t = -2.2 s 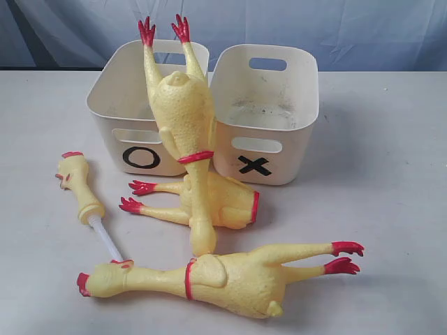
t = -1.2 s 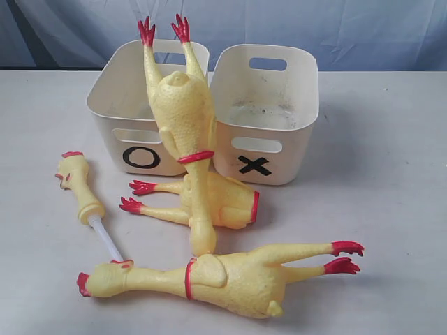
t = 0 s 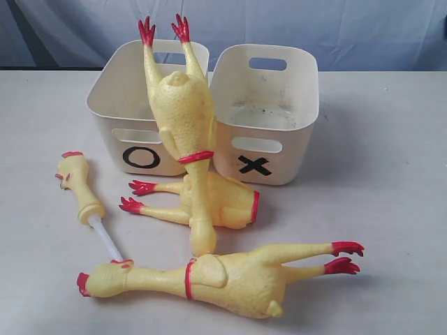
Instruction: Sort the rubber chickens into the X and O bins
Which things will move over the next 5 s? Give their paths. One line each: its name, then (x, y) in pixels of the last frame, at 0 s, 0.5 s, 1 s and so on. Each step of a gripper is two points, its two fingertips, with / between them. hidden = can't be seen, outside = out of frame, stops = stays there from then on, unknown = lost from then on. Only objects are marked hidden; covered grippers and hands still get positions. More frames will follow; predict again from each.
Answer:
whole rubber chicken: (225, 279) (225, 279) (225, 279) (225, 279) (230, 281) (197, 238) (53, 48) (71, 6) (77, 17) (86, 36) (102, 64)
robot's right gripper: outside (287, 185)/(287, 185) (208, 255)/(224, 224) outside/(226, 267) outside/(239, 297) outside/(228, 281) outside outside outside outside (26, 26)/(80, 20)

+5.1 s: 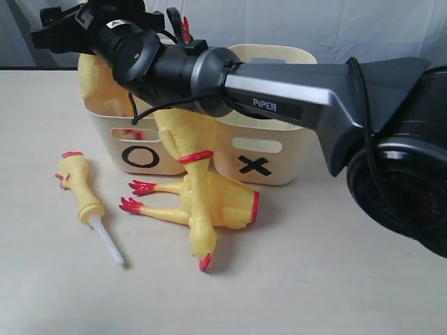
whole rubber chicken: (105, 70) (112, 52) (124, 70) (134, 77) (140, 75) stops
whole rubber chicken: (185, 133) (183, 134) (186, 141) (189, 147) (193, 150) (198, 151) (200, 151) (200, 151) (200, 151) (200, 151) (185, 148)
cream bin marked O: (146, 107) (138, 108) (134, 103) (133, 100) (136, 98) stops
cream bin marked X: (263, 114) (263, 114) (267, 114) (268, 114) (273, 113) (283, 110) (287, 109) stops
robot's right gripper: (22, 28)/(83, 19) outside (84, 14)/outside (133, 46)/(174, 12) (146, 124)/(182, 95) (166, 117)/(202, 92) (120, 121)/(170, 86) (181, 195)/(208, 202) (157, 193)/(218, 218) (138, 176)/(202, 198) (158, 195)/(176, 200)

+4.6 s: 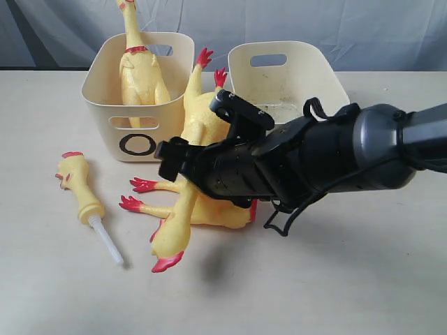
whole rubber chicken: (141, 75) (140, 75) (140, 75) (137, 78) (134, 80) (133, 81) (133, 81) (133, 81) hidden hidden hidden
whole rubber chicken: (200, 151) (182, 147) (161, 35) (141, 44) (123, 52) stops
rubber chicken head with white tube: (85, 199) (85, 199) (85, 199) (85, 199) (85, 199) (84, 199) (83, 200) (57, 216) (54, 184) (118, 137) (178, 130)
robot's right gripper: (142, 187)/(202, 206) (152, 190)/(171, 194) (122, 39)/(145, 30) outside (85, 72)/(120, 63) (35, 142)/(62, 114) (75, 281)/(96, 249) (105, 283)/(111, 273) (79, 239)/(87, 227) (201, 35)/(210, 20) outside

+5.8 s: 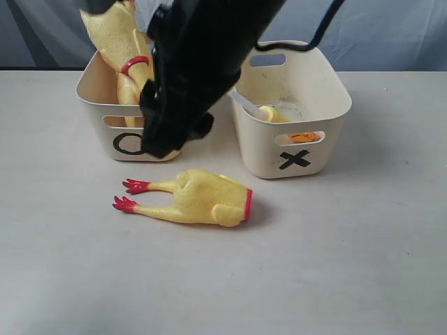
rubber chicken head with white tube: (275, 119) (275, 119) (275, 119) (275, 119) (275, 119) (275, 119) (275, 119) (275, 122) (282, 126) stops
headless rubber chicken body: (198, 199) (198, 200) (205, 203) (230, 139) (251, 1) (297, 11) (304, 32) (295, 63) (296, 78) stops
robot's right gripper: (130, 170)/(146, 123) (172, 223)/(178, 173) (180, 240)/(183, 201) (145, 190)/(158, 147) outside (250, 4)/outside (258, 38)/(294, 27) (256, 53)/(293, 44) (289, 42)/(330, 27) outside outside

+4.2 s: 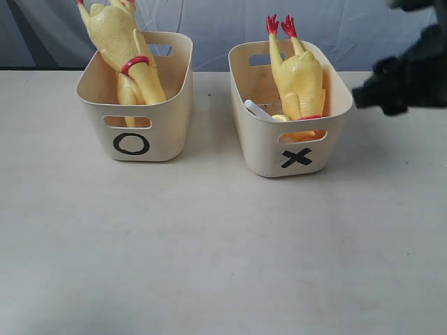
robot's right gripper: (343, 84)/(390, 66) outside outside outside outside outside stops

